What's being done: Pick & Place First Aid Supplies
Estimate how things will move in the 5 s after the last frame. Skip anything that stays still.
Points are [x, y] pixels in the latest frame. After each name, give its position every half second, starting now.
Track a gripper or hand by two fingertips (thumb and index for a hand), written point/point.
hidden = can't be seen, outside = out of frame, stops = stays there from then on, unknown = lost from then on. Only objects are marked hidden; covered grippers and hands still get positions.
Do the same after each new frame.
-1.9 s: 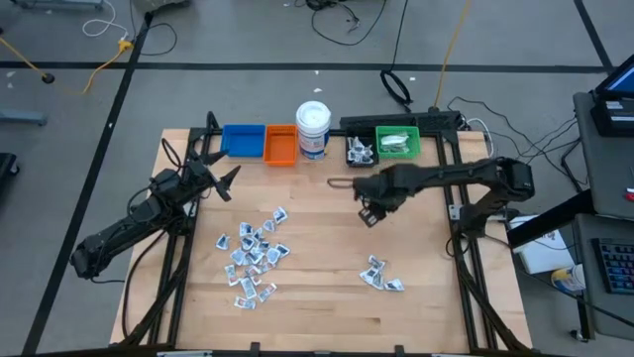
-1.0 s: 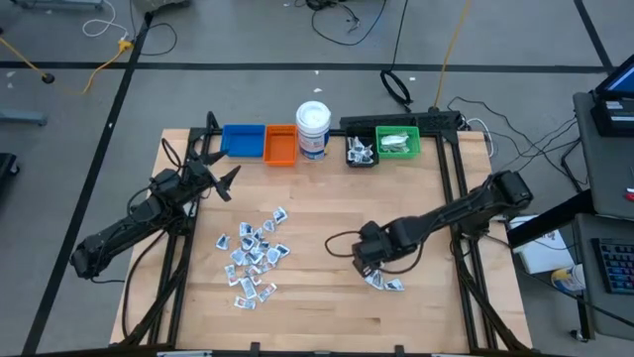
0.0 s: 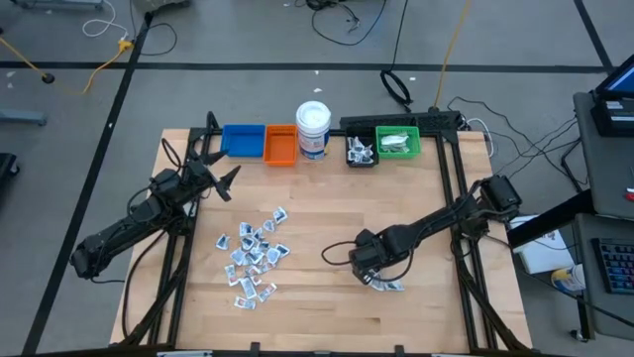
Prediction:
robot's right gripper: [372, 259]/[372, 259] [371, 245]/[371, 245] [367, 205]/[367, 205] [364, 160]/[364, 160] [360, 144]/[360, 144] [363, 150]/[364, 143] [379, 173]/[385, 169] [377, 211]/[384, 207] [386, 255]/[392, 249] [390, 288]/[393, 279] [392, 292]/[394, 284]

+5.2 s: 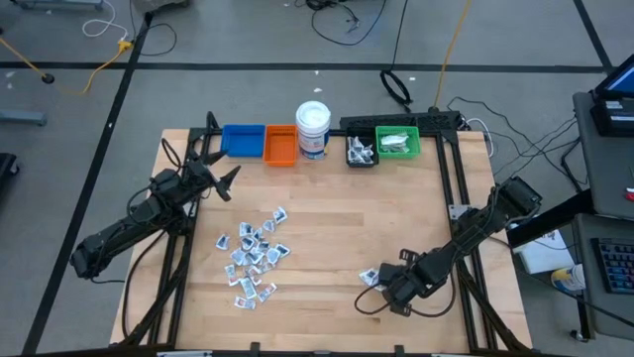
robot's right gripper: [392, 289]/[393, 284] [391, 279]/[391, 278] [380, 253]/[380, 253] [372, 201]/[372, 201] [377, 171]/[377, 170] [363, 143]/[363, 142] [360, 139]/[362, 133] [368, 146]/[377, 144] [361, 176]/[371, 172] [359, 232]/[369, 226] [365, 266]/[375, 259]

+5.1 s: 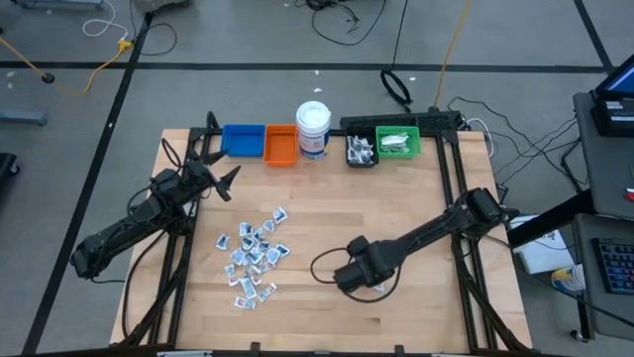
small white-blue packet: hidden hidden [372, 271] [376, 236] [376, 194] [367, 159] [363, 147] hidden hidden [364, 150] [364, 150]
robot's right gripper: [364, 268]/[374, 261] [365, 272]/[373, 266] [366, 258]/[367, 258] [371, 228]/[371, 228] [373, 184]/[373, 184] [362, 149]/[362, 149] [355, 137]/[356, 137] [361, 148]/[367, 139] [375, 189]/[371, 176] [396, 238]/[384, 229] [389, 274]/[375, 268]

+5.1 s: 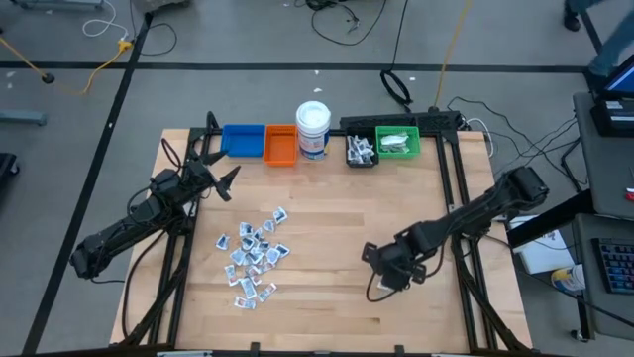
small white-blue packet: [384, 281] hidden hidden hidden hidden hidden hidden [361, 149] stops
robot's right gripper: [388, 277]/[374, 271] [386, 286]/[373, 281] [378, 281]/[377, 280] [359, 237]/[359, 237] [368, 186]/[368, 186] [365, 145]/[365, 144] [355, 142]/[359, 141] [352, 123]/[366, 113] [384, 136]/[401, 120] [402, 152]/[418, 137] [405, 160]/[420, 146]

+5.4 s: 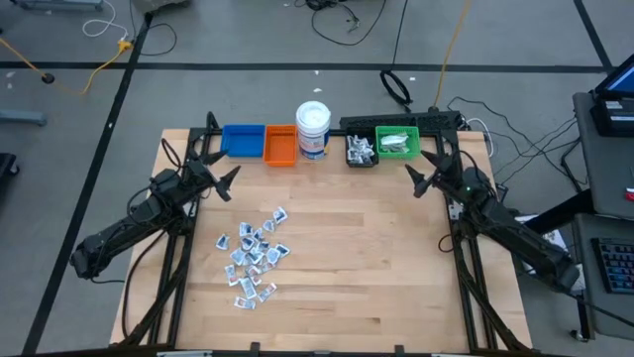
small white-blue packet: [279, 215] [279, 215] [279, 215] [279, 215] [279, 215] [279, 215] [279, 215] [279, 215] [276, 216] [267, 209] [254, 186]
robot's left gripper: [229, 150]/[241, 165] [229, 150]/[241, 165] [229, 150]/[241, 165] [230, 157]/[241, 170] [249, 168]/[263, 176] [255, 183]/[274, 186] [264, 206]/[284, 207] [270, 210]/[287, 211] [278, 212]/[279, 212] [272, 208]/[272, 208] [258, 189]/[258, 189]

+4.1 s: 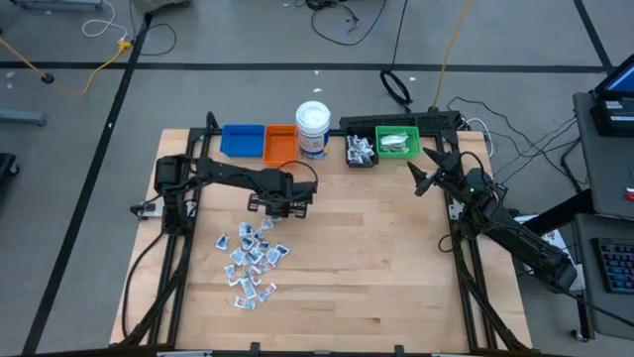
small white-blue packet: [275, 216] [265, 207] [252, 180] [241, 156] [237, 141] [244, 142] [250, 146] hidden hidden hidden [250, 147]
human hand: outside outside outside outside [178, 355]/[158, 340] [195, 353]/[175, 331] [191, 355]/[166, 338] [188, 355]/[168, 342] outside outside outside
robot's left gripper: [278, 213]/[279, 213] [267, 207]/[267, 207] [254, 181]/[254, 181] [235, 150]/[235, 150] [243, 138]/[243, 138] [245, 141]/[250, 142] [239, 135]/[251, 142] [248, 151]/[254, 164] [257, 180]/[263, 195] [260, 203]/[266, 218] [265, 213]/[270, 227]

